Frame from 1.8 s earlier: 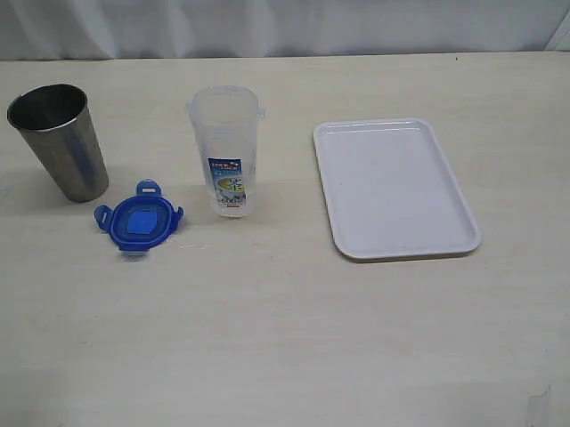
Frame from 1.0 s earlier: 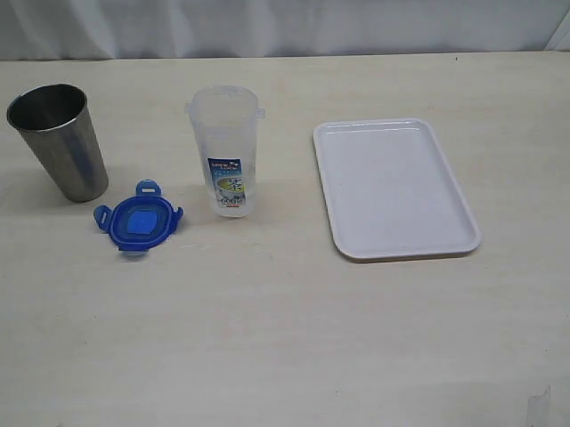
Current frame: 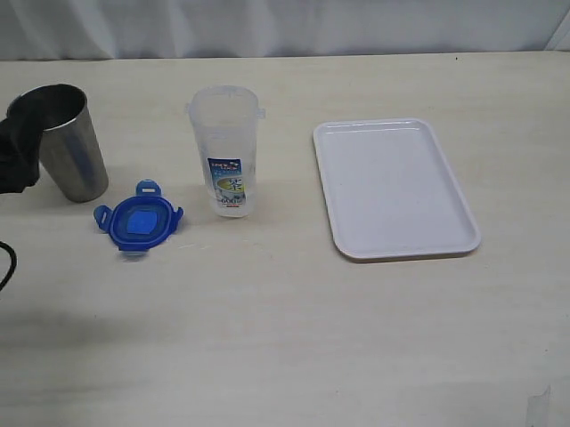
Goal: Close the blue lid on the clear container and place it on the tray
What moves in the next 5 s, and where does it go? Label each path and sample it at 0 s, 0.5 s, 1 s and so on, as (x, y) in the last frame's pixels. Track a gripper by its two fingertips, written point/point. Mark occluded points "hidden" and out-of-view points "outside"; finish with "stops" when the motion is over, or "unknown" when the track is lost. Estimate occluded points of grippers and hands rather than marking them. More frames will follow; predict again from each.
robot gripper: (41, 109)/(0, 109) (62, 124)/(9, 121) (81, 137)/(18, 132) (90, 140)/(26, 133) (98, 142)/(35, 134) (104, 143)/(41, 135) (106, 141)/(42, 133) (108, 138)/(43, 131) (109, 134)/(44, 128) stops

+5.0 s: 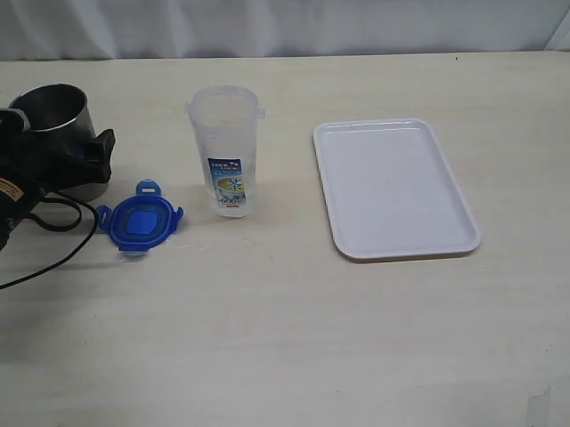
stainless steel cup: (61, 141) (61, 141) (70, 142) (75, 118) (96, 90) (115, 65) (132, 57) (150, 54) (161, 52) (163, 51) (166, 50)
robot gripper: (111, 131)/(45, 125) (105, 131)/(48, 126) (111, 133)/(55, 127) (119, 111)/(61, 104) (139, 85)/(84, 75) (158, 59)/(103, 50) (175, 56)/(121, 43) (192, 58)/(139, 40) (203, 61)/(152, 37) (203, 65)/(156, 34) (203, 70)/(161, 30)

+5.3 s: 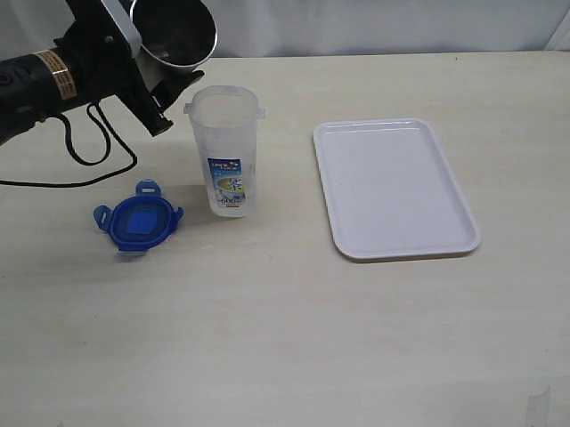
stainless steel cup: (167, 50) (170, 49) (172, 49) (175, 48) (177, 49) (178, 48) (177, 48) (156, 42) (113, 36) (99, 59) (100, 77)
robot gripper: (202, 73)/(164, 28) (199, 76)/(167, 27) (196, 78)/(170, 26) (193, 81)/(173, 26) (189, 84)/(177, 26) (189, 83)/(178, 25) (189, 82)/(177, 25) (183, 60)/(149, 21) (153, 28)/(96, 19) (134, 50)/(79, 45) (134, 69)/(80, 64)

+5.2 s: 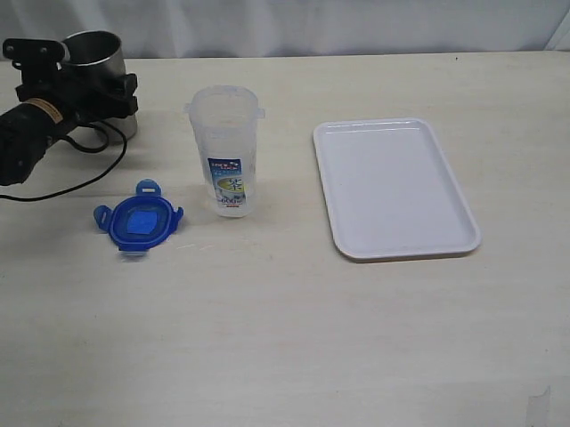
robot gripper: (134, 77)/(81, 71) (135, 77)/(82, 72) (136, 77)/(83, 73) (137, 78)/(82, 73) (140, 83)/(79, 78) (140, 91)/(77, 87) (132, 103)/(69, 97) (118, 115)/(56, 108) (76, 77)/(3, 75) (25, 88)/(0, 78) outside

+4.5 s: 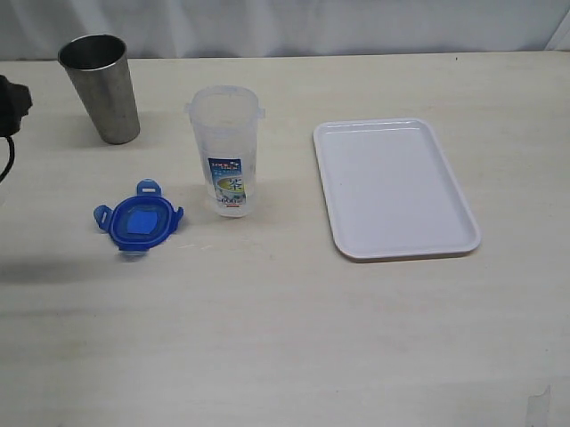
blue lid: (140, 221) (140, 221) (140, 221) (140, 221) (140, 221) (140, 221) (148, 221) (151, 221) (152, 214) (152, 207) (152, 200)
robot gripper: (25, 88)/(0, 78) outside outside outside (121, 197)/(114, 213) (125, 196)/(116, 213) (129, 197)/(120, 213) (142, 186)/(136, 206) (142, 181)/(135, 202) (141, 177)/(135, 198) (140, 173)/(134, 195)

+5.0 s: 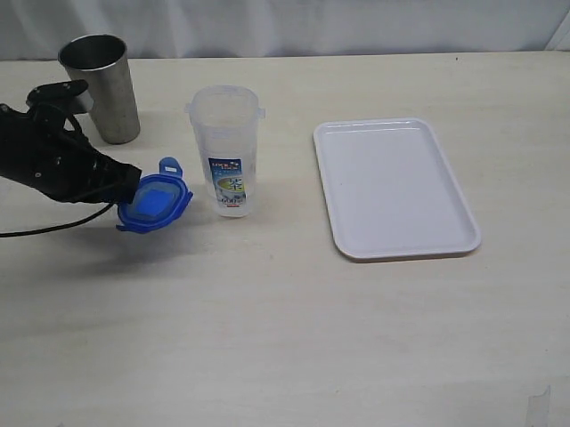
blue lid: (152, 200) (133, 223) (113, 246) (120, 246) (120, 246) (122, 247) (123, 247) (118, 247) (114, 243) (123, 252) (129, 261)
robot gripper: (140, 173)/(134, 195) (127, 198)/(117, 219) (115, 223)/(101, 243) (120, 221)/(104, 241) (115, 230)/(99, 246) (116, 229)/(100, 246) (116, 227)/(100, 245) (117, 225)/(101, 243) (116, 223)/(101, 240) (116, 226)/(101, 244) (114, 229)/(100, 247)

